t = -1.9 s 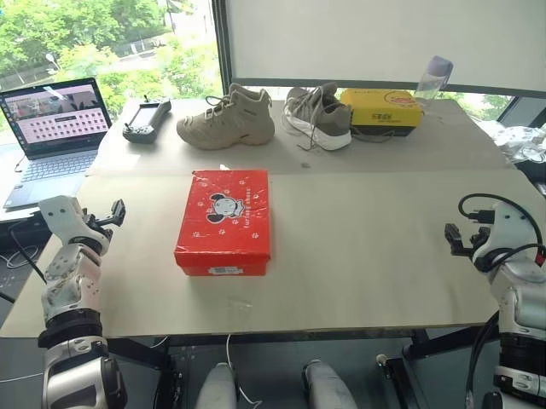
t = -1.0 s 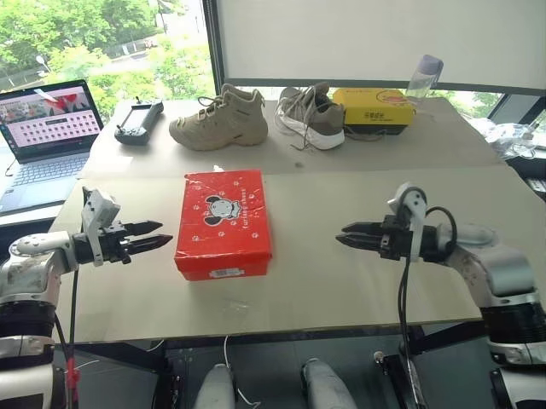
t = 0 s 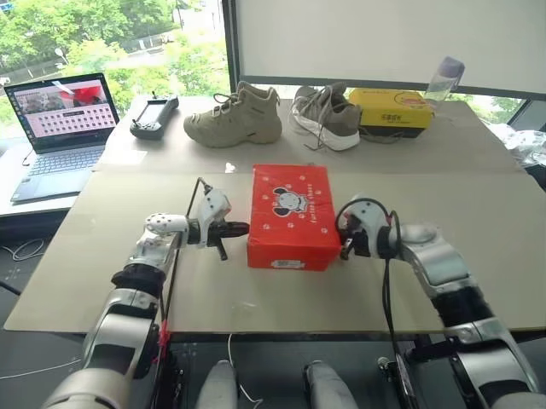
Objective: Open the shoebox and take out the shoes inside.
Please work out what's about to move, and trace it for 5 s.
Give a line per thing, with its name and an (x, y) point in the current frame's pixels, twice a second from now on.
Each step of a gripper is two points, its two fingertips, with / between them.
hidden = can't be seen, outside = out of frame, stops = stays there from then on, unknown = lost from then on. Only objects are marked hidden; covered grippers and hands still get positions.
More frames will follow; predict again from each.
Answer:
red shoebox: (292, 218) (288, 222) (284, 220) (280, 217) (275, 212) (244, 207) (241, 218) stops
left gripper: (250, 229)/(249, 226) (239, 245)/(238, 242) (236, 255)/(235, 252) (233, 265)/(233, 261) (232, 271)/(231, 267) (238, 271)/(237, 268) (174, 238)/(172, 235) (146, 209)/(144, 207) (179, 209)/(177, 205) (191, 202)/(189, 198) (202, 210)/(201, 208)
right gripper: (321, 234)/(322, 231) (318, 240)/(320, 237) (314, 224)/(316, 221) (310, 209)/(311, 205) (285, 182)/(286, 178) (223, 161)/(225, 158) (257, 161)/(261, 159) (276, 177)/(282, 172) (283, 210)/(292, 195) (284, 232)/(292, 212) (286, 222)/(295, 203)

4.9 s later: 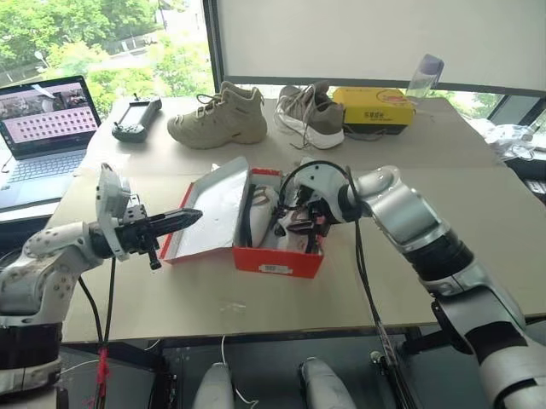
red shoebox: (244, 221) (244, 221) (245, 225) (246, 230) (247, 233) (248, 233) (248, 233) (248, 233) (252, 237) stops
small white sneaker: (293, 222) (293, 222) (296, 224) (300, 227) (303, 229) (301, 230) (301, 230) (302, 230) (306, 232) (307, 226) (301, 203)
small white sneaker: (258, 216) (258, 216) (258, 221) (258, 225) (258, 228) stops
left gripper: (203, 214)/(201, 211) (200, 197)/(198, 193) (200, 195)/(198, 192) (200, 193)/(199, 190) (200, 192)/(199, 189) (200, 193)/(198, 191) (201, 193)/(199, 190) (202, 192)/(200, 190) stops
right gripper: (286, 228)/(294, 208) (288, 199)/(298, 184) (289, 199)/(297, 187) (291, 200)/(297, 191) (290, 199)/(295, 193) (287, 190)/(299, 181) (282, 207)/(297, 192) (280, 223)/(296, 203) (288, 223)/(298, 211) (292, 210)/(299, 204) (290, 182)/(295, 178)

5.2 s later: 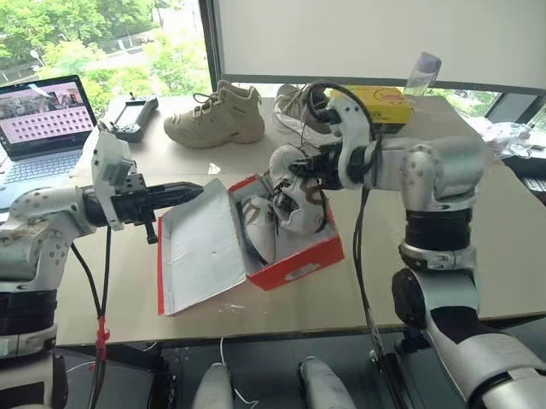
red shoebox: (248, 239) (264, 236) (265, 236) (259, 237) (253, 239) (253, 239) (256, 238) (265, 236) (263, 237) stops
small white sneaker: (298, 191) (302, 211) (319, 186) (352, 199) (379, 209) (379, 208) (382, 209) (391, 213) (391, 213) hidden hidden
small white sneaker: (258, 229) (270, 230) (271, 230) (265, 230) (259, 230) (259, 230) (262, 230) (270, 229) (267, 230) (266, 227) (271, 220)
right gripper: (288, 168)/(293, 164) (299, 189)/(301, 185) (305, 167)/(309, 162) (347, 185)/(350, 179) (378, 203)/(385, 193) (383, 172)/(405, 159) (320, 165)/(348, 149) (271, 212)/(288, 199) (262, 217)/(268, 210) (255, 215)/(259, 210) (262, 208)/(266, 203)

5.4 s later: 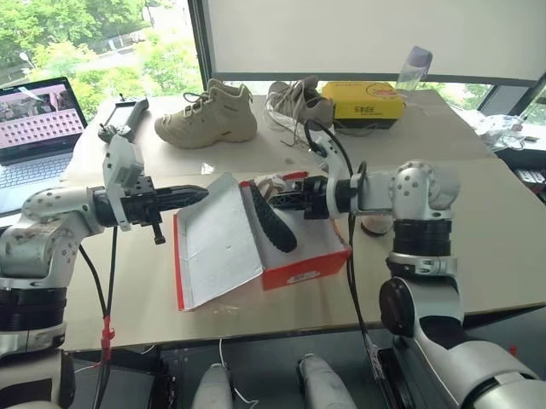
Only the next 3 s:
small white sneaker: (276, 214) (374, 135) (447, 207) (435, 218) (437, 219) stops
left gripper: (209, 193)/(207, 190) (209, 193)/(207, 190) (212, 195)/(210, 193) (212, 195)/(210, 193) (192, 187)/(190, 185) (172, 179)/(169, 177) (124, 195)/(120, 194)
right gripper: (268, 202)/(271, 199) (363, 125)/(367, 121) (440, 187)/(445, 183) (422, 199)/(433, 194) (402, 188)/(422, 184) (382, 177)/(411, 174) (377, 192)/(405, 193)

